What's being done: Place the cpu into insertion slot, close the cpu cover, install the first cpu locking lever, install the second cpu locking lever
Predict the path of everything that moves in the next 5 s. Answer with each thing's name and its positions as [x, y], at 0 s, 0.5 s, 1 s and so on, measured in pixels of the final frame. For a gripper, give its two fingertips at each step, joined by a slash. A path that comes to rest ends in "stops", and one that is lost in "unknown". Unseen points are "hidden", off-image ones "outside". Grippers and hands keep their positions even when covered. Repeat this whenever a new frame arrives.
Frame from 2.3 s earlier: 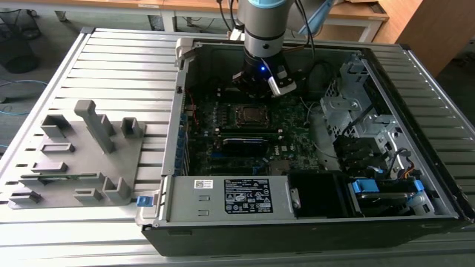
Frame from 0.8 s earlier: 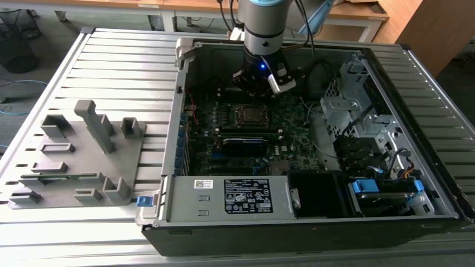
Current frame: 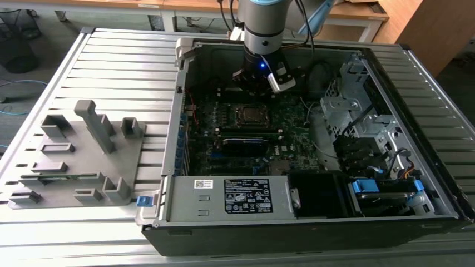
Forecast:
gripper: [256, 106]/[255, 106] [256, 106]/[255, 106] [256, 106]/[255, 106] [256, 103]/[256, 103] [257, 100]/[256, 100] [257, 97]/[256, 97] [256, 95]/[256, 95] [253, 95]/[252, 95] [251, 96]/[251, 96] [250, 98]/[250, 98] [251, 100]/[250, 100]

